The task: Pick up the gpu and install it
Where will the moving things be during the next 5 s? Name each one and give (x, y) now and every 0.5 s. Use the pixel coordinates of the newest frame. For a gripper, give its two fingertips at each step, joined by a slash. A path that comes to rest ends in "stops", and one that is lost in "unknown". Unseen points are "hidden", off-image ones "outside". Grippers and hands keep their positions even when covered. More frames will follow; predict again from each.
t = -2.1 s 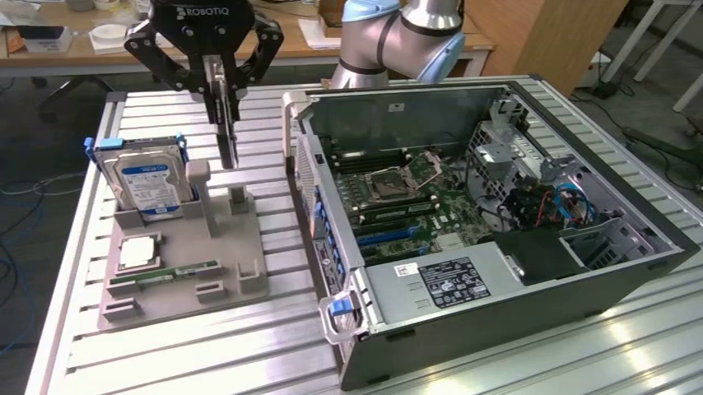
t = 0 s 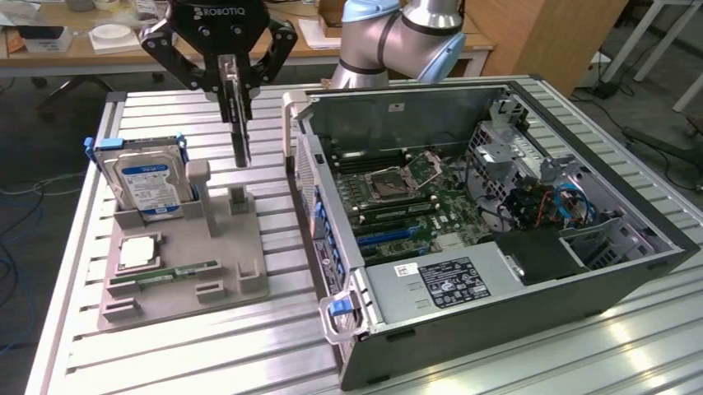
graphics card: (238, 122) (247, 121) (254, 120) (262, 119) (269, 118) (277, 117) (284, 117) (291, 117) (298, 117) (305, 117) (312, 116)
gripper: (244, 120)/(228, 122) (252, 120)/(236, 121) (259, 119)/(243, 121) (265, 118)/(249, 120) (272, 118)/(257, 119) (280, 117)/(264, 119) (286, 116)/(271, 118) (293, 116)/(278, 117) (300, 115)/(285, 117) (308, 116)/(292, 118) (313, 116)/(298, 118)

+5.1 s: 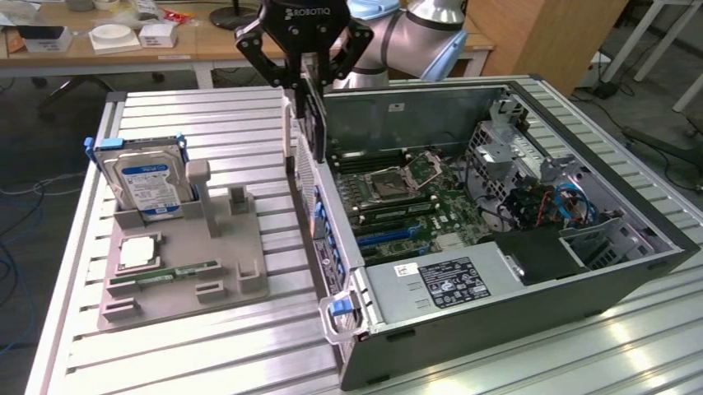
graphics card: (313, 116) (321, 116) (329, 115) (337, 115) (344, 114) (352, 113) (360, 113) (367, 113) (375, 112) (383, 112) (391, 111)
gripper: (314, 116)/(299, 118) (324, 115)/(309, 117) (332, 114)/(317, 116) (335, 114)/(321, 116) (342, 114)/(327, 115) (349, 114)/(335, 115) (356, 113)/(342, 115) (363, 113)/(349, 114) (370, 112)/(356, 114) (377, 112)/(363, 113) (384, 111)/(371, 113)

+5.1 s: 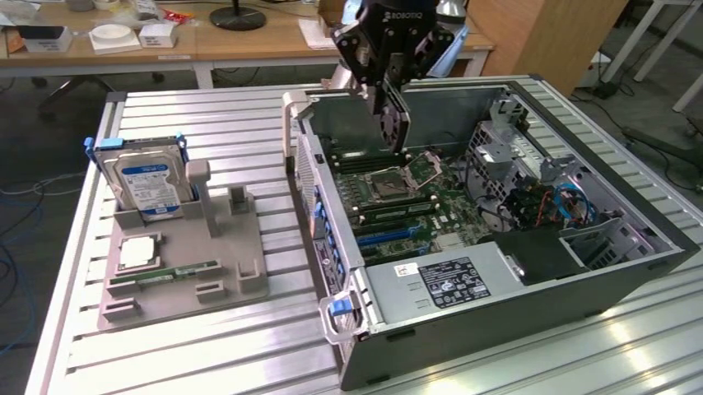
graphics card: (392, 111) (403, 111) (413, 110) (420, 110) (425, 110) (431, 109) (437, 109) (443, 109) (448, 109) (454, 108) (461, 108)
gripper: (386, 111)/(372, 113) (395, 111)/(382, 112) (406, 110)/(393, 112) (412, 110)/(400, 111) (417, 110)/(405, 111) (424, 110)/(412, 111) (430, 110)/(418, 111) (435, 110)/(423, 111) (440, 110)/(429, 112) (447, 110)/(435, 112) (455, 110)/(444, 112)

